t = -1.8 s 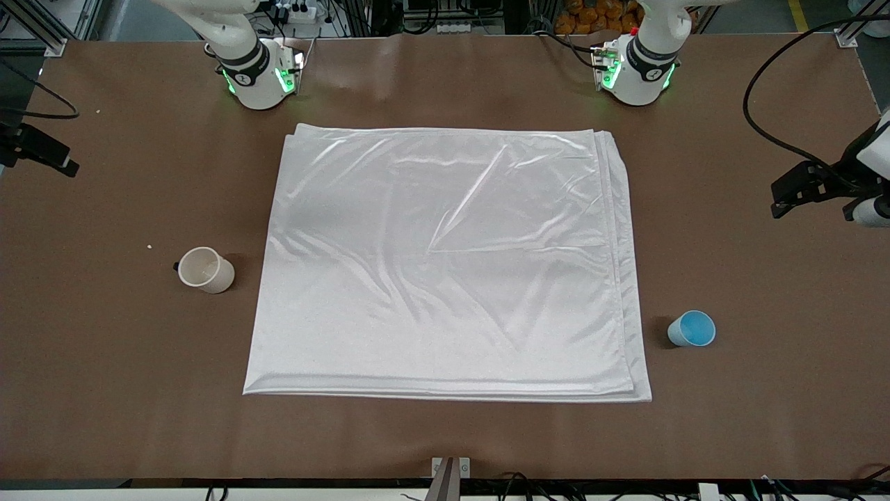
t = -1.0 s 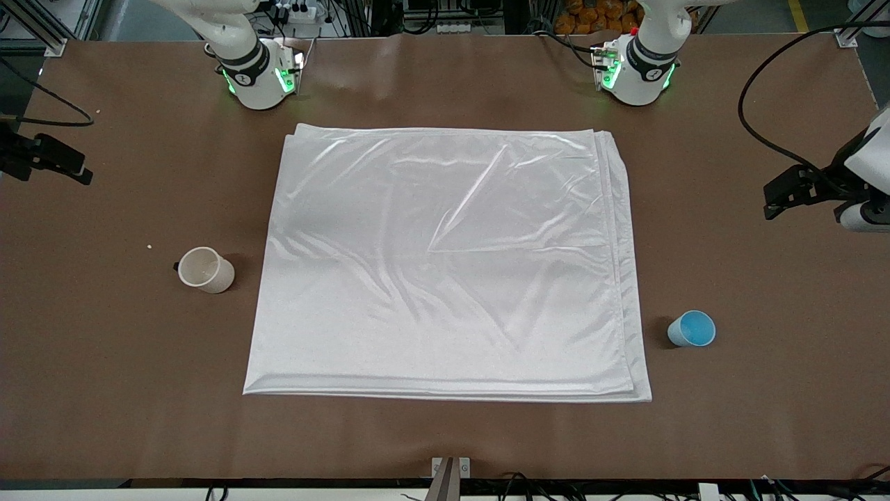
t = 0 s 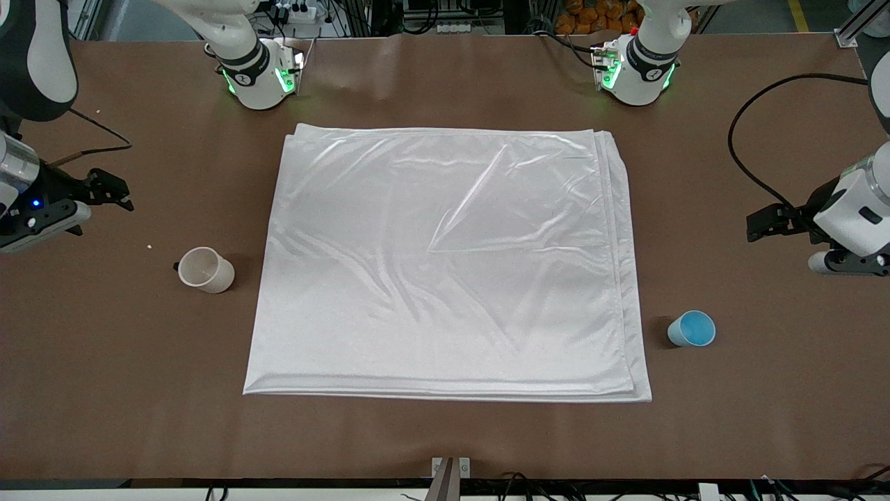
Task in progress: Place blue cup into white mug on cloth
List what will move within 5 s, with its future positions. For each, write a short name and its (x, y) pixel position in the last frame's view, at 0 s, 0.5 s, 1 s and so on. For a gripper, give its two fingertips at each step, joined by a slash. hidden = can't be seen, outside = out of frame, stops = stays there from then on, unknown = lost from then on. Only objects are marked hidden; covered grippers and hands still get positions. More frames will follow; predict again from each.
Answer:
white mug: (204, 270) (204, 270) (204, 270) (204, 270) (204, 270) (204, 270) (204, 270) (204, 270) (204, 270) (209, 274) (257, 265)
left gripper: (129, 210)/(128, 199) (106, 249)/(145, 214) (125, 266)/(152, 227) (141, 278)/(159, 237) (152, 283)/(167, 244) (161, 286)/(175, 251) (170, 288)/(182, 255) (176, 283)/(182, 260) (176, 277)/(180, 265) (178, 280)/(182, 270) (227, 273)/(231, 263)
right gripper: (751, 242)/(748, 230) (747, 267)/(744, 256) (734, 290)/(730, 279) (716, 311)/(716, 306) (699, 324)/(708, 328) (695, 328)/(708, 334) (692, 328)/(707, 337) (694, 326)/(708, 335) (697, 327)/(710, 334) (702, 331)/(715, 338) (706, 330)/(719, 337)

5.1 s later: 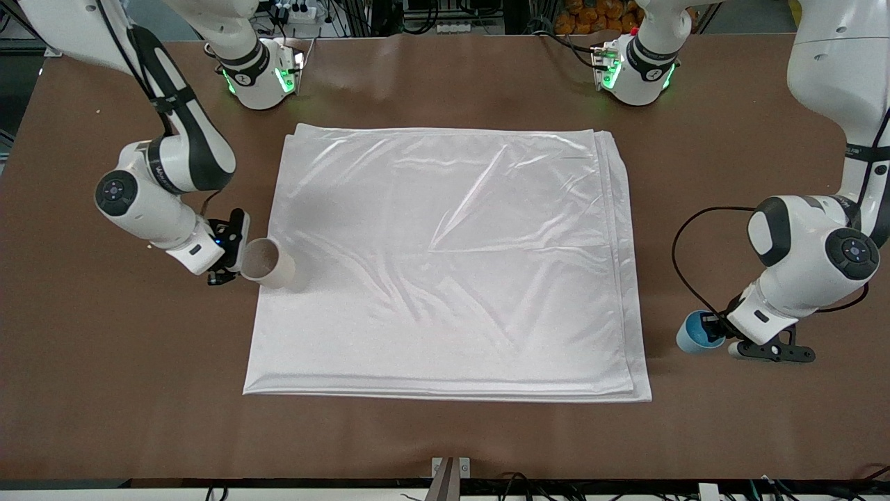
white mug: (267, 263) (337, 246) (385, 234) (421, 235) (434, 241) stops
blue cup: (699, 333) (709, 327) (697, 326) (663, 316) (647, 310) (616, 294) (556, 277) (499, 256) (460, 234) hidden hidden
left gripper: (236, 271)/(241, 262) (309, 253)/(313, 245) (360, 237)/(364, 228) (399, 238)/(403, 230) (412, 244)/(416, 235) (413, 249)/(420, 237) (399, 254)/(414, 238) (351, 256)/(374, 237) (273, 240)/(298, 211) (178, 207)/(233, 175) (87, 194)/(146, 172)
right gripper: (706, 330)/(720, 337) (719, 324)/(733, 331) (705, 323)/(719, 330) (673, 313)/(686, 321) (656, 307)/(668, 316) (623, 291)/(635, 299) (558, 273)/(569, 282) (501, 254)/(512, 262) (458, 233)/(469, 240) (439, 237)/(451, 243) (439, 241)/(451, 246)

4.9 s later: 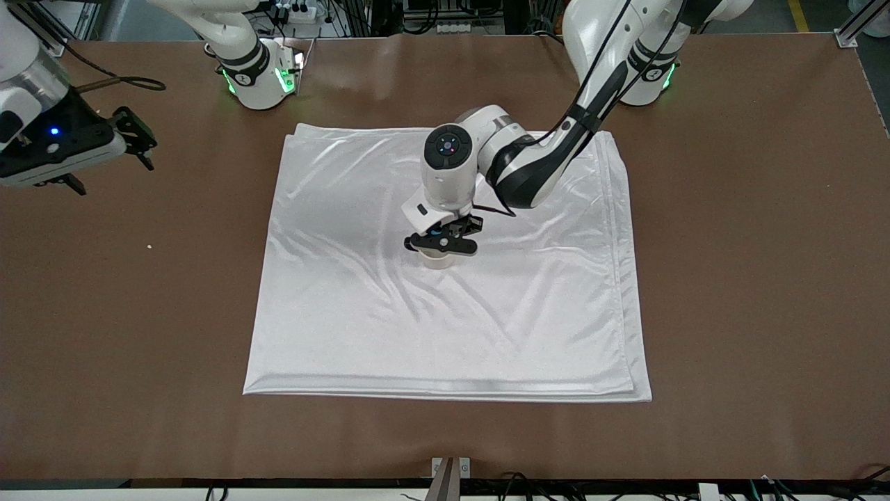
left gripper: (83, 193)/(150, 170) (101, 197)/(130, 181) (108, 201)/(115, 190) (105, 205)/(112, 193) (83, 203)/(92, 192) (83, 209)/(92, 198) (96, 209)/(103, 198) (114, 211)/(121, 199) (150, 219)/(157, 208) (126, 216)/(133, 205) (80, 199)/(86, 188)
right gripper: (439, 241)/(451, 246) (439, 242)/(452, 246) (441, 241)/(460, 246) (491, 250)/(517, 250) (598, 270)/(624, 260) (655, 278)/(681, 263) (693, 275)/(712, 261) (725, 270)/(738, 257) (738, 261)/(746, 248) (745, 253)/(750, 240) (748, 244)/(753, 231)

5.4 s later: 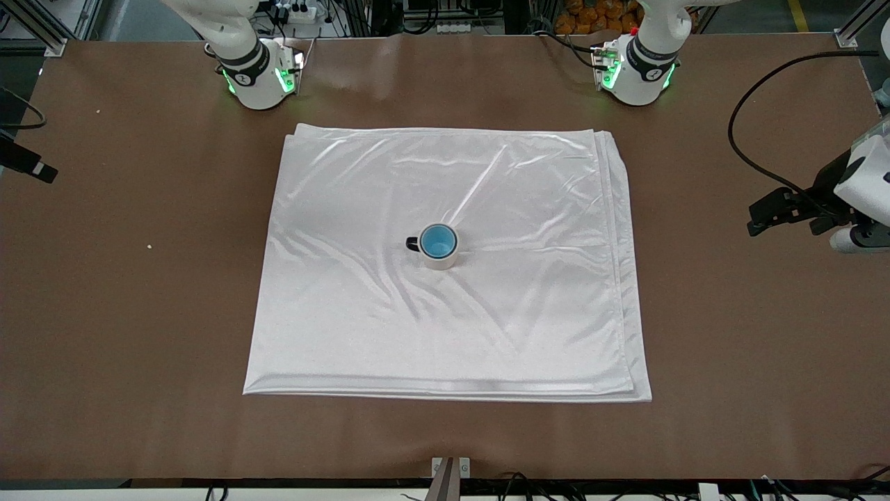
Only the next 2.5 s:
left gripper: (50, 182)/(57, 171) (75, 171)/(82, 160) (67, 166)/(75, 154) (58, 166)/(66, 155) (51, 171)/(60, 160) (61, 175)/(70, 164)

